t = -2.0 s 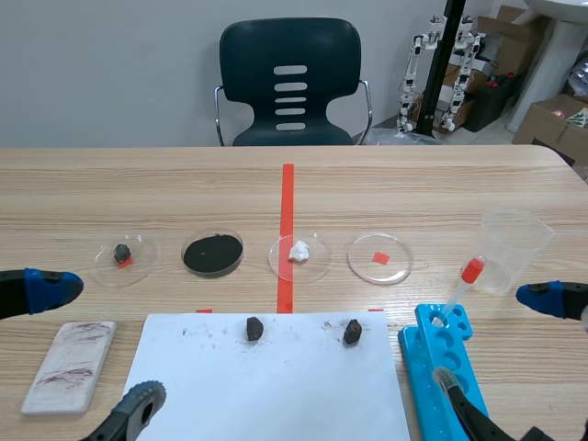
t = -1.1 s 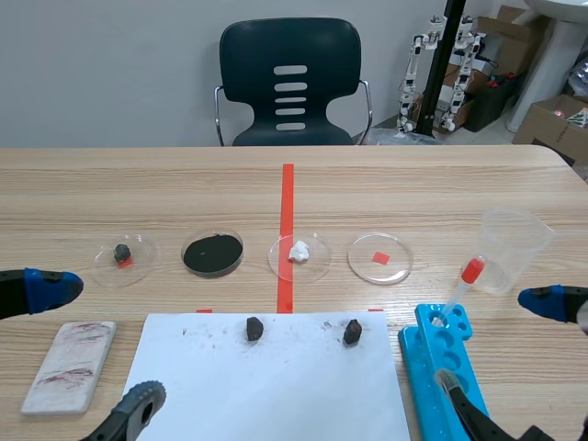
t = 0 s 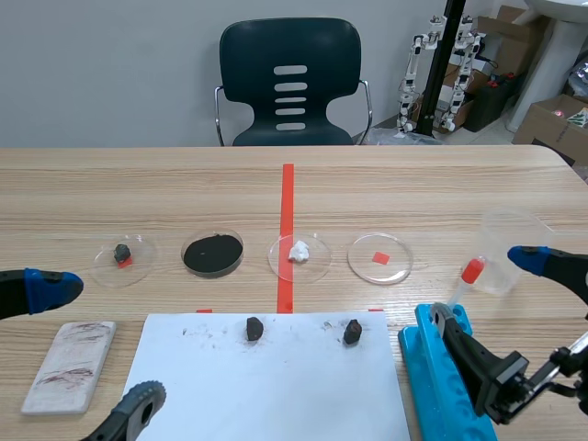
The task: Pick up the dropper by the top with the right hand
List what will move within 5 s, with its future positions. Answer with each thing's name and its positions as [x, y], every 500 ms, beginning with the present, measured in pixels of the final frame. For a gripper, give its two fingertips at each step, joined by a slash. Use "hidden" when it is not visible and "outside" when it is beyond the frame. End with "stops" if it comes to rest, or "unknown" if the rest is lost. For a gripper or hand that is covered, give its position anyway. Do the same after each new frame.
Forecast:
right gripper: [510, 254]/[436, 309] [469, 245]/[402, 309] [482, 250]/[413, 309] [478, 254]/[424, 298] [472, 257]/[438, 284] [475, 263]/[441, 288] [467, 268]/[450, 283] [472, 275]/[453, 291] [476, 279]/[458, 295] [478, 277]/[458, 291] [475, 279]/[463, 288]

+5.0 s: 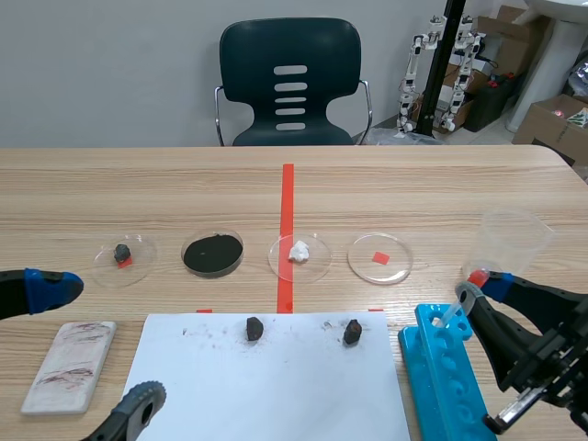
clear dropper with red bulb: [461, 300] [461, 301] [468, 281] [474, 260] [481, 239] [461, 232] [458, 242] stops
right gripper: [475, 279]/[463, 288] [474, 280]/[464, 287] [484, 255]/[471, 263] [494, 231]/[478, 239] [503, 206]/[485, 216] [480, 194]/[462, 206] [478, 204]/[460, 216] stops

